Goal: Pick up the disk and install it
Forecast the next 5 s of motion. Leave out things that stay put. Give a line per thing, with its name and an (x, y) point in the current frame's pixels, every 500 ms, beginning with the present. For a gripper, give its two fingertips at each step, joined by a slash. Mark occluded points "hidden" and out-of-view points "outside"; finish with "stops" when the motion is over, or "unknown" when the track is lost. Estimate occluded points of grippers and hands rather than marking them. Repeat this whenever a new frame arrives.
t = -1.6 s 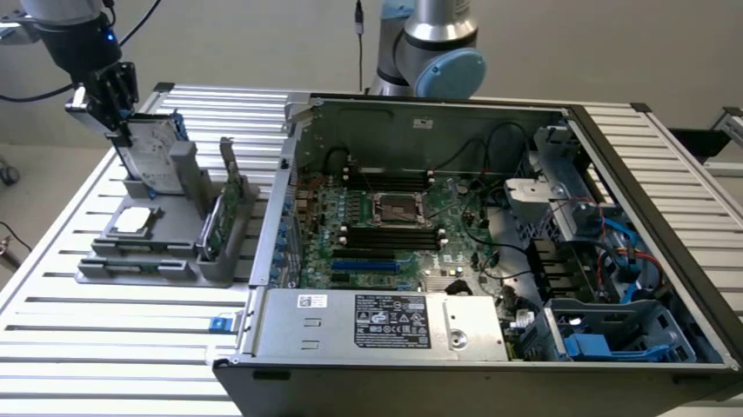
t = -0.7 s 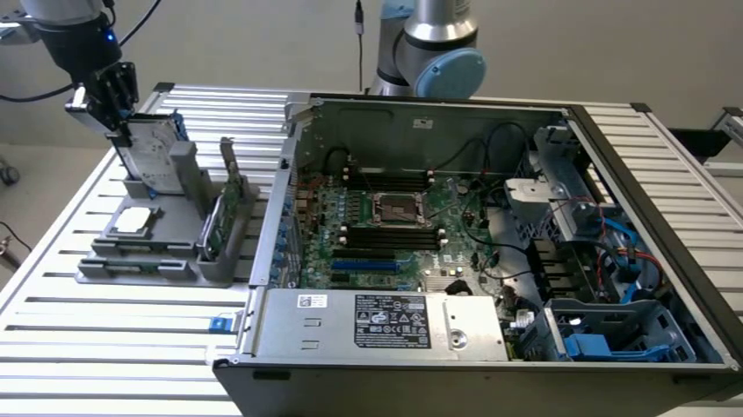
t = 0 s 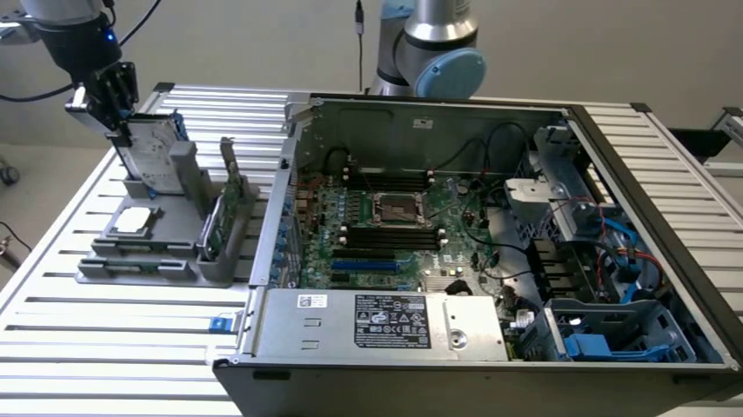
hard disk in blue caddy: (154, 155) (154, 154) (153, 150) (149, 141) (145, 132) (141, 122) (135, 106) (129, 92) (125, 78) (129, 65) (133, 51)
gripper: (136, 140)/(129, 149) (135, 140)/(129, 149) (135, 138)/(128, 147) (132, 132)/(125, 142) (126, 121)/(119, 130) (119, 107)/(112, 116) (112, 93)/(105, 102) (105, 78)/(97, 87) (98, 63)/(89, 71) (95, 46)/(86, 54) (97, 30)/(88, 38)

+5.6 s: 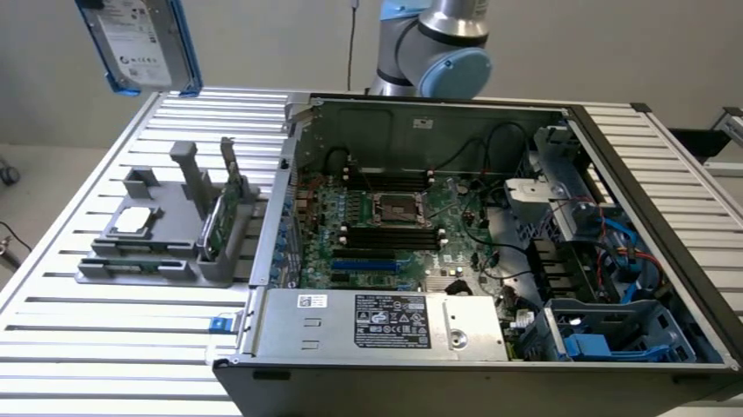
hard disk in blue caddy: (138, 35) (153, 28) (170, 26) (186, 27) (202, 28) (220, 30) (239, 33) (259, 35) (278, 39) (300, 43) (322, 47)
gripper: (107, 9)/(98, 17) outside/(108, 2) outside outside outside outside/(183, 2) outside/(203, 5) (228, 1)/(223, 9) (248, 5)/(244, 14) (269, 10)/(266, 18) (291, 14)/(288, 23)

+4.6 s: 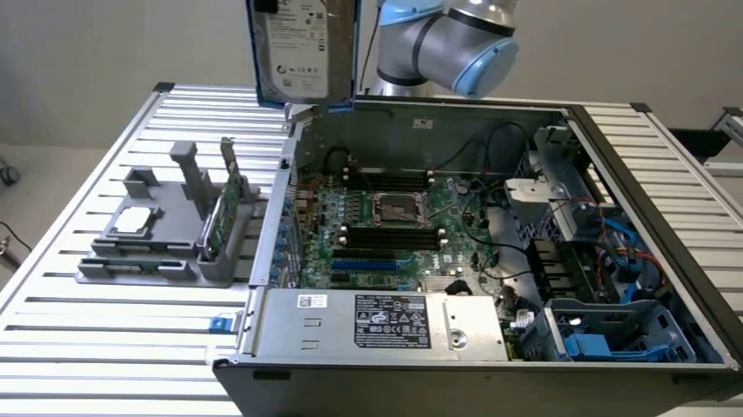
hard disk in blue caddy: (304, 44) (326, 48) (348, 53) (372, 56) (395, 60) (419, 64) (442, 69) (464, 75) (485, 82) (503, 90) (521, 98)
gripper: (273, 10)/(270, 19) (295, 15)/(292, 24) (317, 19)/(315, 28) (340, 24)/(339, 34) (364, 29)/(364, 39) (388, 34)/(389, 45) (410, 40)/(413, 51) (431, 47)/(435, 58) (450, 54)/(454, 67) (467, 63)/(472, 76) (481, 73)/(488, 87)

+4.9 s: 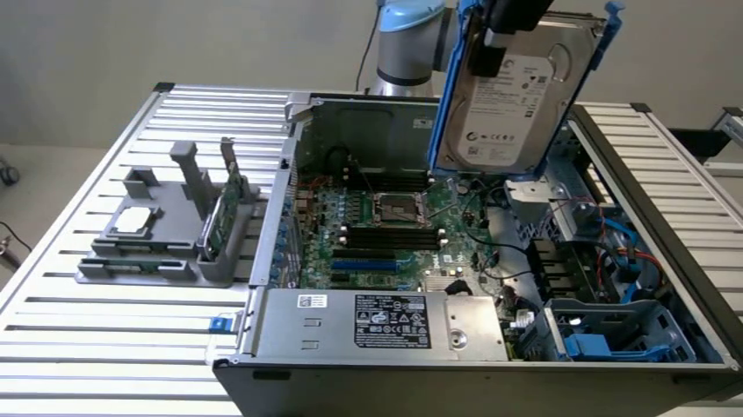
hard disk in blue caddy: (518, 96) (536, 107) (554, 117) (573, 129) (596, 144) (620, 162) (646, 177) (671, 191) (694, 205) (702, 219) (699, 230)
gripper: (478, 71)/(485, 85) (493, 81)/(500, 97) (509, 93)/(517, 109) (527, 105)/(536, 122) (546, 118)/(557, 136) (566, 131)/(579, 152) (591, 145)/(606, 167) (622, 157)/(640, 181) (656, 169)/(676, 193) (668, 183)/(688, 208) (666, 193)/(686, 218)

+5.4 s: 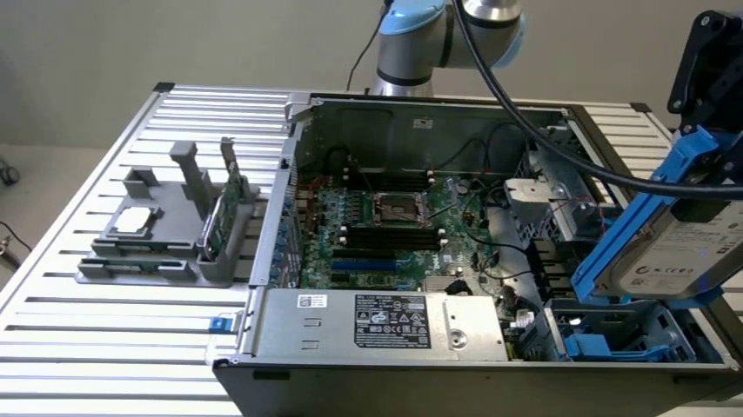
hard disk in blue caddy: (695, 237) (688, 246) (680, 254) (678, 257) (678, 257) (678, 257) (678, 257) (677, 258) (675, 260) (673, 262) (668, 267)
gripper: (664, 200)/(684, 225) (659, 209)/(678, 234) (653, 217)/(671, 241) (651, 221)/(668, 246) (651, 221)/(669, 246) (651, 221)/(668, 246) (651, 221)/(669, 246) (651, 221)/(669, 246) (648, 225)/(666, 249) (647, 226)/(664, 250) (642, 230)/(659, 254)

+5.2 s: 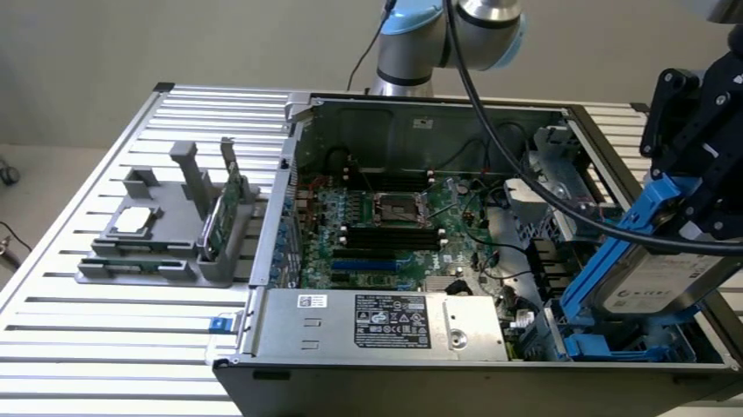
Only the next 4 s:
hard disk in blue caddy: (665, 269) (662, 272) (659, 275) (657, 276) (656, 277) stops
gripper: (641, 231)/(657, 256) (636, 236)/(652, 260) (633, 239)/(649, 263) (633, 240)/(648, 264) (631, 241)/(647, 265) (630, 241)/(645, 265) (629, 241)/(644, 264) stops

